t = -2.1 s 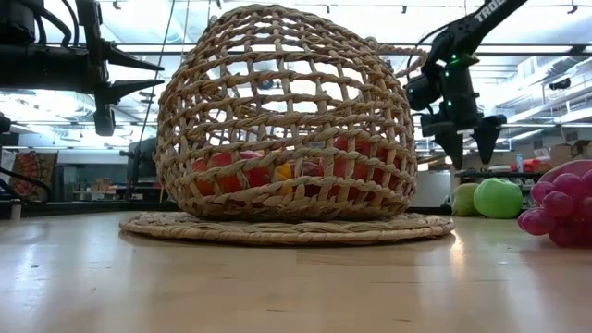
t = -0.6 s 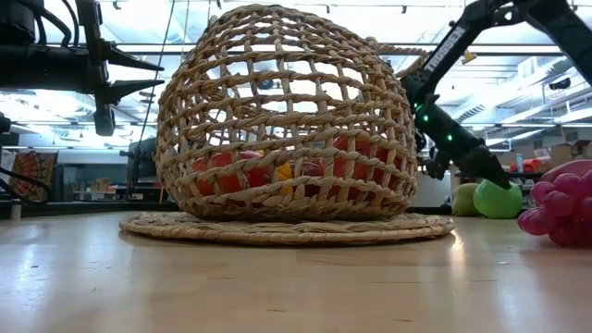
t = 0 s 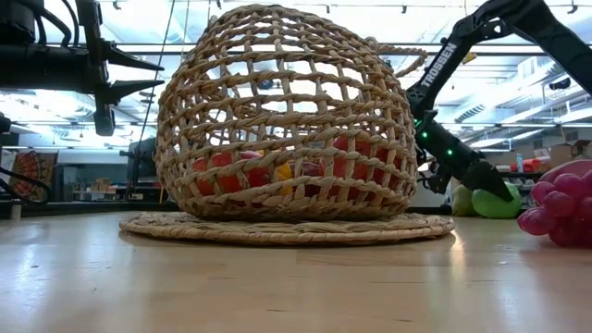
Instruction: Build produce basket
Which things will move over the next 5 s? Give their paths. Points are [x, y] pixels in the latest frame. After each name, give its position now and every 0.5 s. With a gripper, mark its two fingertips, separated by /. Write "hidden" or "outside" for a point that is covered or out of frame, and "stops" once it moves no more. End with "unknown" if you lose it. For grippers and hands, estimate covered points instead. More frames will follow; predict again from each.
green apple: [497, 199] [491, 198] [438, 168] [360, 102] hidden hidden hidden [292, 2] [293, 21] [285, 44] [270, 67]
robot's right gripper: [510, 201]/[502, 192] [506, 198]/[499, 190] [465, 172]/[466, 167] [358, 102]/[368, 115] [318, 25]/[323, 50] outside outside outside/[286, 17] [296, 6]/[293, 47] [297, 29]/[298, 65] [272, 57]/[276, 89]

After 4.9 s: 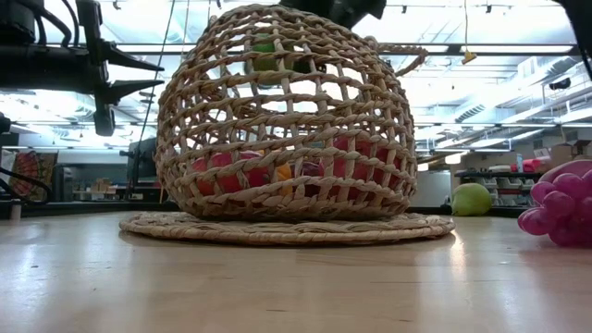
green apple: [273, 57] [259, 105] [222, 136] hidden hidden hidden hidden hidden hidden hidden hidden
robot's right gripper: [276, 47]/[279, 80] [263, 105]/[272, 126] [269, 107]/[278, 132] [265, 42]/[275, 71] [313, 17]/[324, 41] outside/[379, 26] outside outside/[440, 5] outside/[579, 76] outside outside

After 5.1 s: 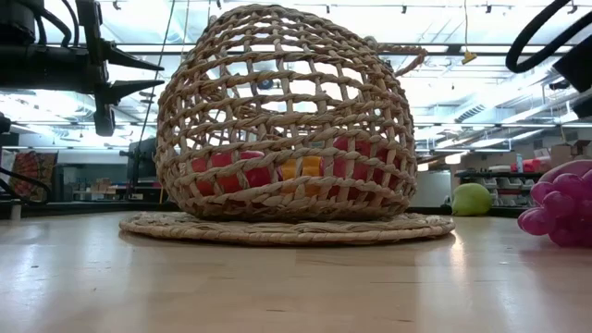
red apple: hidden hidden hidden hidden hidden hidden hidden [291, 83] [295, 107] [289, 92] [283, 93]
robot's right gripper: outside outside outside outside outside outside outside/[292, 22] [286, 72]/[305, 96] [292, 99]/[310, 117] [308, 96]/[285, 98] [297, 95]/[279, 99]

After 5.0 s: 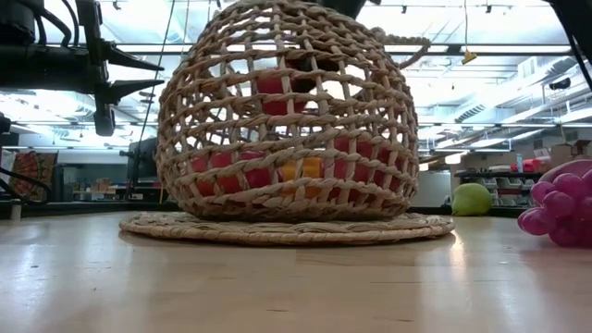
red apple: [283, 93] [281, 133] [266, 135] stops
dark red mango: [581, 192] [581, 192] [581, 192] [581, 192] [581, 192] [581, 192] [581, 192] [576, 188] [568, 180] [560, 172] [535, 111]
robot's right gripper: [297, 95]/[279, 99] [305, 111]/[295, 122] [284, 30]/[287, 51] outside outside outside/[513, 26] [566, 112]/[568, 124] [563, 157]/[568, 162] [581, 195]/[586, 198] [572, 174]/[569, 184] [516, 107]/[517, 134]

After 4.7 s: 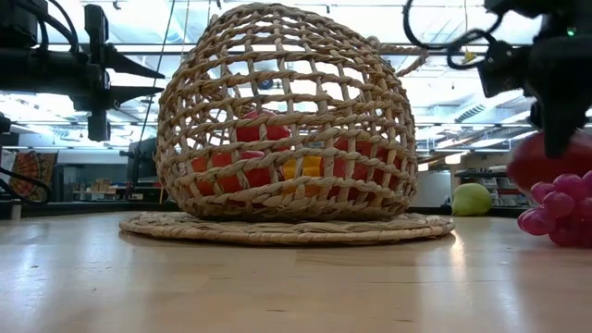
dark red mango: [557, 168] [520, 74] hidden hidden hidden hidden hidden [273, 0] [273, 17] [281, 55] [296, 104]
robot's left gripper: [163, 90]/[163, 78] [163, 87]/[163, 75] [159, 80]/[158, 66] [156, 100]/[156, 87] [156, 114]/[156, 103] [154, 138]/[156, 126] [157, 131]/[158, 120] stops
robot's right gripper: [552, 155]/[552, 169] [508, 61]/[504, 103] outside/[460, 4] outside outside outside outside outside [273, 5]/[270, 28] [280, 46]/[269, 38] [304, 107]/[291, 101]

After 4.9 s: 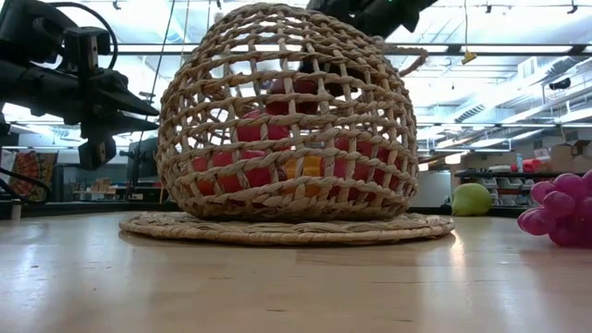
dark red mango: [294, 98] [306, 128] [313, 146] [313, 146] [313, 146] [313, 146] [313, 146] hidden hidden hidden hidden
robot's right gripper: [301, 102]/[285, 94] [301, 80]/[299, 90] [289, 57]/[291, 72] [283, 32]/[299, 41] [282, 119]/[299, 132] [253, 146]/[268, 159] [267, 186]/[281, 191] [273, 189]/[286, 193] [278, 153]/[290, 159] [281, 67]/[291, 85] outside/[298, 22]

